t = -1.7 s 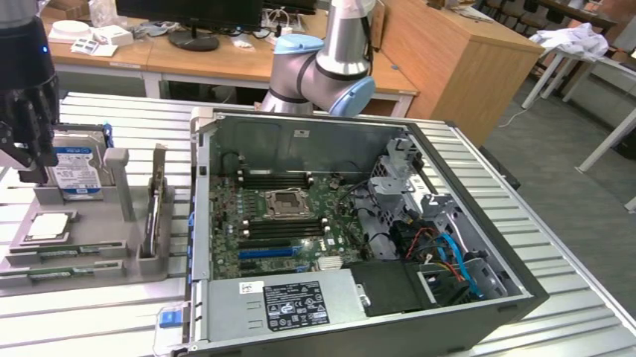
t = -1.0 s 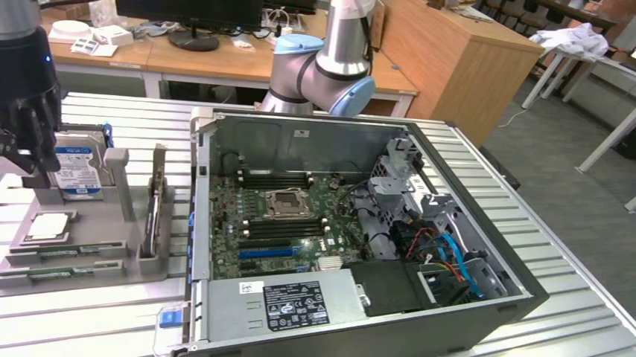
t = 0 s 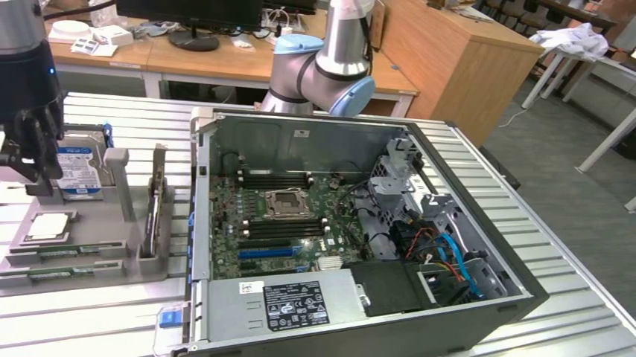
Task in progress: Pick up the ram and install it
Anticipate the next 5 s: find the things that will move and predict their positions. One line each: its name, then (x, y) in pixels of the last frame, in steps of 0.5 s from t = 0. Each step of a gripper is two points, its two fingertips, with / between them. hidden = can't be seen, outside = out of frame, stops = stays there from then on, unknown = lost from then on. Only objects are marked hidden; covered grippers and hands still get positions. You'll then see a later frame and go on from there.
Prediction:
gripper: (52, 178)/(43, 193) (53, 181)/(44, 195) (54, 182)/(45, 197) (54, 184)/(46, 199) (55, 187)/(47, 202) (57, 191)/(49, 206) (58, 195)/(50, 209) (60, 198)/(52, 213) (61, 201)/(53, 216) (62, 204)/(54, 219) (63, 206)/(55, 221)

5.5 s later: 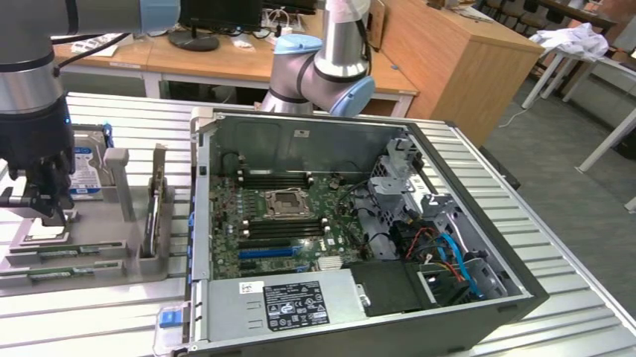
gripper: (64, 208)/(56, 223) (64, 210)/(57, 225) (65, 212)/(58, 227) (65, 212)/(58, 227) (65, 212)/(58, 227) (67, 212)/(60, 227) (68, 212)/(62, 227) (67, 215)/(61, 230) (65, 218)/(59, 234) (63, 223)/(56, 239) (61, 227)/(54, 244)

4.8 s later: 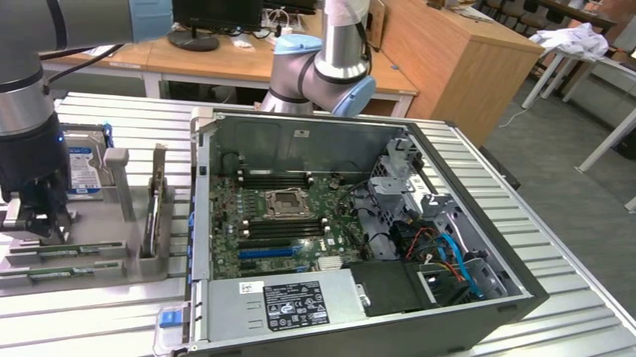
gripper: (62, 226)/(55, 242) (60, 229)/(53, 246) (60, 229)/(53, 246) (61, 231)/(54, 248) (63, 235)/(56, 252) (64, 238)/(57, 254) (65, 240)/(58, 256) (65, 242)/(59, 258) stops

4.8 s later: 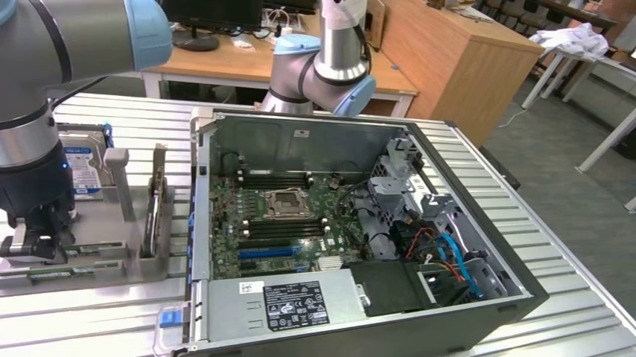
gripper: (65, 245)/(58, 261) (65, 245)/(58, 262) (66, 247)/(59, 264) (67, 250)/(61, 267) (68, 253)/(62, 269) (69, 255)/(63, 271) (70, 257)/(64, 273) (71, 258)/(65, 275) (71, 259)/(65, 275) (73, 259)/(67, 275) (78, 258)/(73, 275)

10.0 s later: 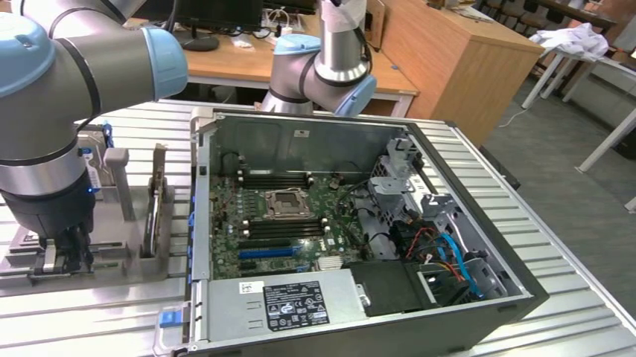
green RAM stick: (59, 273) (59, 272) (59, 272) (59, 272) (59, 272) (59, 272) (59, 272) (58, 271) (57, 269) (54, 262) (51, 256)
gripper: (83, 265)/(81, 270) (83, 265)/(81, 270) (83, 265)/(82, 270) (83, 267)/(82, 268) (83, 267)/(82, 268) (83, 267)/(82, 268) (82, 267)/(82, 268) (82, 266)/(82, 267) (81, 262)/(80, 263) (79, 257)/(78, 258) (76, 250)/(76, 251)

